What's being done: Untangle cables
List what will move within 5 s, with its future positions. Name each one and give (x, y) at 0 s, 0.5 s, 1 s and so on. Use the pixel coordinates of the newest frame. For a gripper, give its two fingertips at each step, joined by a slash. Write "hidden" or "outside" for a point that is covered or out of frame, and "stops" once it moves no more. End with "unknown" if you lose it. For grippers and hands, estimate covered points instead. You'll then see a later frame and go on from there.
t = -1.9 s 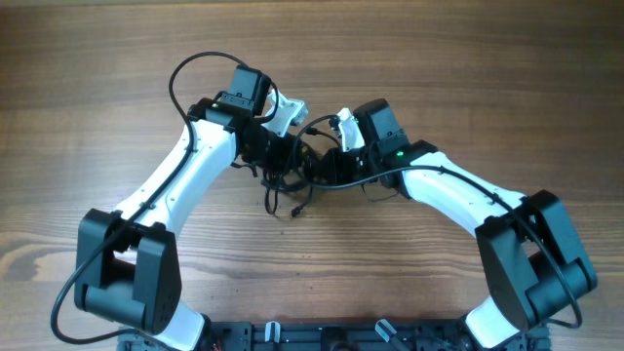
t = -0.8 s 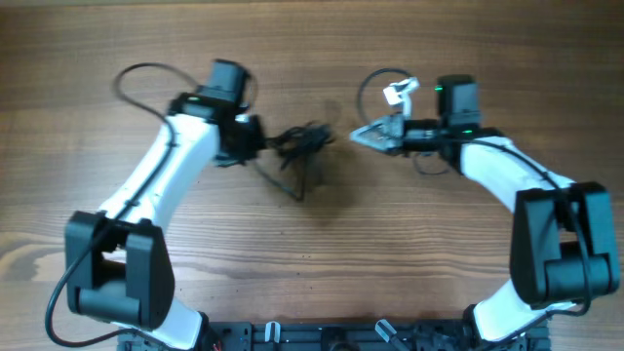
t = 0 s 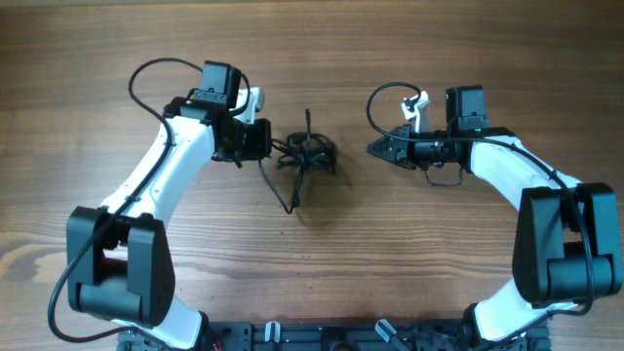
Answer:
long black USB cable: (301, 159) (310, 163) (308, 164) (309, 164) (309, 163) (309, 163) (308, 162) (310, 154) (305, 142) (295, 140) (285, 139)
short black cable: (309, 155) (317, 159) (315, 160) (315, 161) (315, 161) (315, 161) (314, 160) (317, 151) (312, 136) (302, 136) (292, 136)
robot's left gripper: (270, 149)/(270, 149) (284, 152)/(284, 152) (286, 152)/(286, 152) (286, 151)/(286, 151) (286, 152)/(286, 152) (286, 152)/(286, 152) (286, 152)/(286, 152) (286, 151)/(286, 151) (265, 150)/(266, 150) (203, 161)/(204, 160) (218, 156)/(225, 152)
robot's right gripper: (368, 149)/(373, 152) (346, 141)/(351, 142) (309, 165)/(316, 163) (316, 155)/(329, 153) (324, 161)/(338, 160) (314, 170)/(328, 169) (320, 169)/(320, 169) (323, 144)/(323, 144) (336, 114)/(336, 114) (410, 76)/(410, 76) (363, 124)/(363, 125)

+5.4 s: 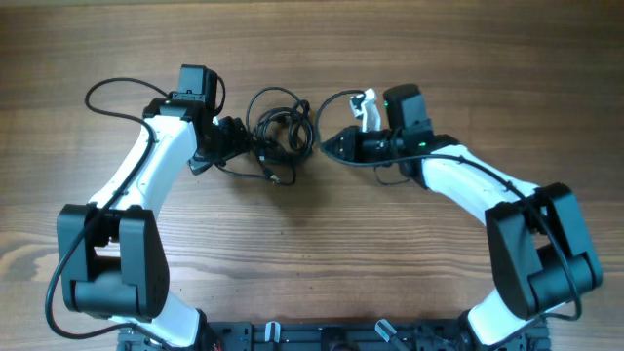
long black USB cable: (277, 137) (284, 136) (289, 136) (289, 136) (292, 138) (307, 149) (312, 154) (311, 155) (311, 158) (311, 156) (298, 150)
short black cable: (284, 137) (291, 135) (296, 134) (296, 134) (299, 135) (315, 144) (319, 147) (318, 148) (320, 151) (320, 150) (317, 146)
robot's left gripper: (214, 161)/(247, 146) (260, 152)/(279, 150) (276, 151)/(280, 151) (246, 143)/(261, 136) (257, 148)/(260, 146) (293, 144)/(293, 144) (291, 143)/(291, 143) (290, 143)/(290, 143) (294, 144)/(294, 144) (278, 144)/(278, 144) (241, 140)/(241, 139)
robot's right gripper: (322, 147)/(325, 148) (316, 151)/(321, 151) (318, 150)/(330, 151) (315, 142)/(327, 143) (315, 145)/(327, 146) (310, 140)/(328, 141) (307, 141)/(325, 142) (321, 145)/(331, 149) (320, 156)/(321, 156) (330, 158)/(330, 159) (347, 157)/(347, 157)

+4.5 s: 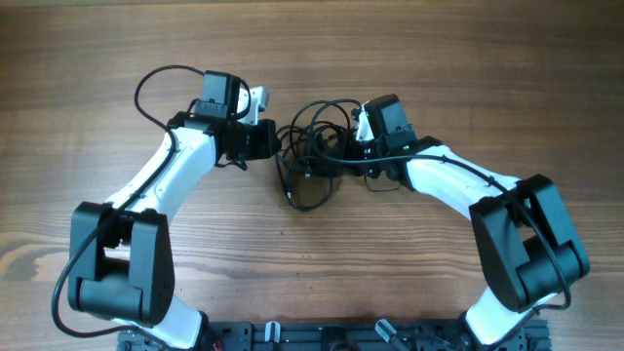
long black USB cable: (311, 156) (298, 150) (301, 150) (302, 150) (282, 143) (266, 142) (272, 148) (283, 150) stops
robot's left gripper: (278, 144)/(278, 144) (241, 140)/(241, 139) (254, 140)/(264, 137) (249, 142)/(267, 136) (256, 143)/(256, 143) (158, 148)/(158, 148) (175, 150)/(175, 149) (202, 137)/(202, 137) stops
robot's right gripper: (330, 158)/(330, 159) (347, 157)/(347, 157) (346, 155)/(346, 155) (346, 155)/(347, 155) (346, 154)/(347, 155) (344, 154)/(344, 154) (344, 153)/(345, 154) (345, 152)/(345, 153) (329, 127)/(364, 138) stops

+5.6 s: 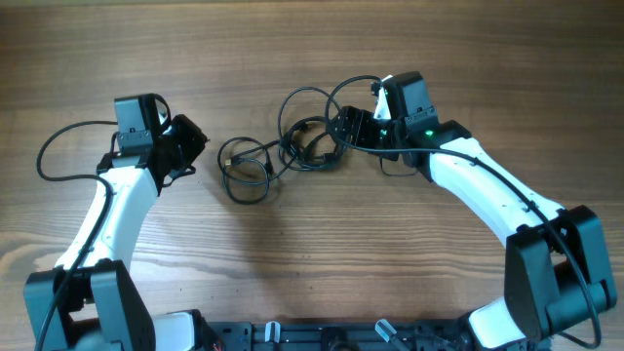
long black USB cable: (282, 149) (282, 149) (282, 149) (285, 144) (286, 138) (291, 131) (295, 128) (323, 142) (343, 158) (348, 170) (355, 177)
short black cable: (312, 144) (312, 144) (312, 144) (314, 144) (315, 143) (313, 146) (313, 157) (326, 170) (335, 180) (337, 183) (342, 186)
robot's left gripper: (202, 137)/(202, 137) (205, 135)/(205, 135) (210, 136)/(218, 128) (208, 137)/(216, 129) (208, 137)/(216, 129) (220, 136)/(231, 126) (216, 140)/(235, 123) (217, 142)/(240, 121) (260, 137)/(285, 126) (282, 146)/(309, 138) (306, 165)/(329, 161)
robot's right gripper: (329, 126)/(364, 139) (329, 123)/(365, 135) (294, 154)/(317, 158) (246, 198)/(258, 199) (259, 168)/(260, 168) (282, 138)/(282, 138) (298, 128)/(298, 128) (377, 69)/(377, 69) (387, 88)/(387, 88) (430, 138)/(430, 138) (449, 157)/(450, 157)

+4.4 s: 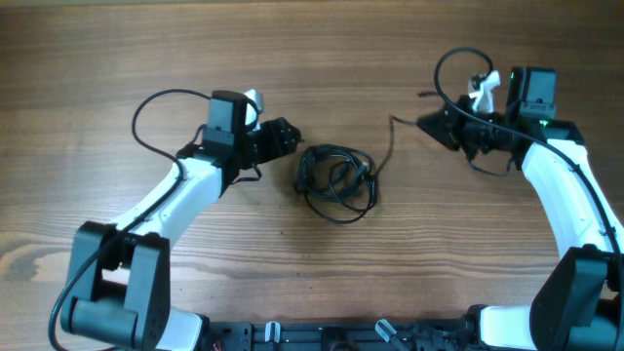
long black USB cable: (346, 169) (354, 176) (357, 177) (358, 175) (359, 173) stops
short black cable: (336, 182) (341, 185) (346, 184) (348, 181) (347, 178) (347, 176) (347, 175) (349, 175) (349, 175) (349, 178) (351, 180)
robot's left gripper: (273, 143)/(299, 134) (301, 163)/(328, 158) (307, 169)/(328, 165) (320, 163)/(321, 163) stops
robot's right gripper: (420, 123)/(420, 123) (448, 156)/(449, 156) (450, 159)/(451, 160) (435, 156)/(458, 170) (411, 167)/(438, 180) (360, 192)/(377, 194) (361, 173)/(362, 173) (441, 134)/(442, 134) (396, 185)/(407, 195) (366, 184)/(377, 194) (369, 193)/(377, 201)

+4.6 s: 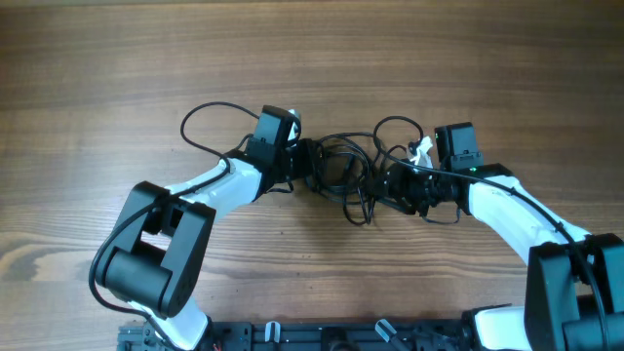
long black USB cable: (356, 169) (356, 169) (357, 169) (357, 168) (354, 166) (351, 163) (315, 150) (276, 142) (219, 137) (237, 137) (261, 137)
short black cable: (349, 179) (351, 181) (353, 182) (354, 182) (352, 181) (353, 180) (372, 166) (414, 168) (507, 144) (515, 151) (521, 153)
robot's left gripper: (318, 160)/(318, 160) (318, 160)/(318, 160) (322, 161)/(323, 161) (320, 161)/(320, 160) (319, 161)/(320, 160) (319, 160)/(319, 160) (283, 157)/(283, 157) (251, 147)/(251, 147) (197, 151)/(197, 151) (214, 145)/(214, 145) (236, 142)/(237, 142)
robot's right gripper: (367, 187)/(376, 196) (372, 191)/(375, 194) (413, 176)/(413, 177) (408, 183)/(419, 200) (371, 197)/(382, 207) (365, 199)/(365, 199) (484, 144)/(484, 144) (527, 164)/(528, 165) (526, 173)/(528, 175) (519, 136)/(551, 172) (480, 97)/(504, 133)

